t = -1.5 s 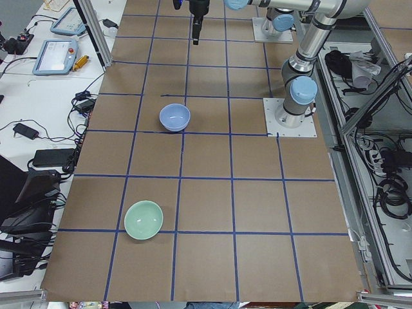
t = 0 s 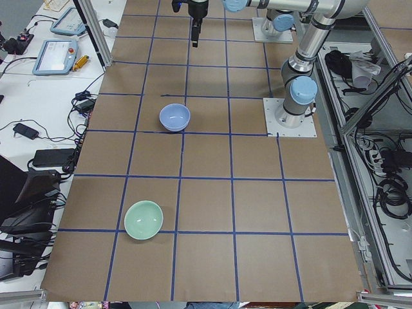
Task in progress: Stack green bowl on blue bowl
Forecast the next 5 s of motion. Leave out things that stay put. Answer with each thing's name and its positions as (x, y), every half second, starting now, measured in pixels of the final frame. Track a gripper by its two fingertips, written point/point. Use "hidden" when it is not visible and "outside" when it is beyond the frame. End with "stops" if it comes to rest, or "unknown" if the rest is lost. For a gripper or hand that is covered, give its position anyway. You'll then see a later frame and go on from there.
green bowl: (144, 220) (144, 220) (144, 220) (144, 220) (144, 220) (144, 220) (144, 220) (144, 220) (144, 220) (145, 221) (146, 204)
black robot gripper: (195, 47)/(196, 37) (192, 62)/(194, 50) (189, 79)/(192, 66) (178, 125)/(190, 111) (169, 160)/(187, 148) (160, 190)/(184, 181) (154, 215)/(181, 208) (152, 218)/(180, 212) (150, 221)/(178, 217) (155, 220)/(170, 218) (159, 202)/(164, 201)

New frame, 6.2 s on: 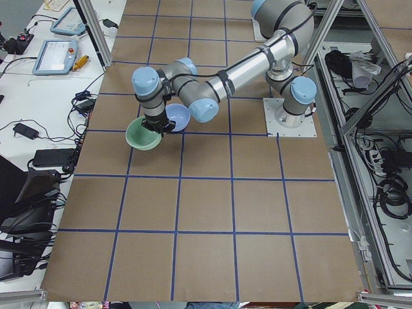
green bowl: (144, 134) (153, 125) (163, 115) (173, 106) (174, 109) (175, 112) stops
black robot gripper: (158, 133)/(162, 133) (167, 124)/(172, 124) (177, 115)/(181, 115) (186, 105)/(190, 106) (183, 100)/(193, 100) (178, 94)/(195, 95) (177, 86)/(198, 85) (188, 68)/(203, 60) (198, 55)/(206, 42) (202, 53)/(203, 42) (200, 53)/(202, 41)

